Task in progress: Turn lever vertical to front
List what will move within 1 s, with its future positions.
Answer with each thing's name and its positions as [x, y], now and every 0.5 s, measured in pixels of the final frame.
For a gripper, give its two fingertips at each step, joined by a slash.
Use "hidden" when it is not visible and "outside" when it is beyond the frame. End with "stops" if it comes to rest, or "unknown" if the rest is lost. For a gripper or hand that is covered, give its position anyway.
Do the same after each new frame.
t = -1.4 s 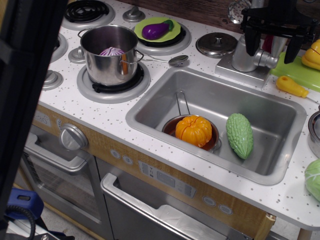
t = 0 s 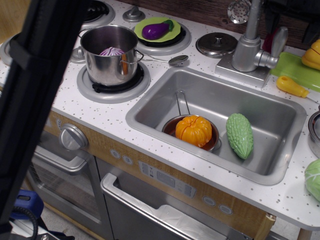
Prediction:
grey faucet lever: [278, 46] [278, 46] [275, 52]
black robot gripper: [269, 34]/[306, 43] [272, 35]/[300, 42] [271, 42]/[290, 47]

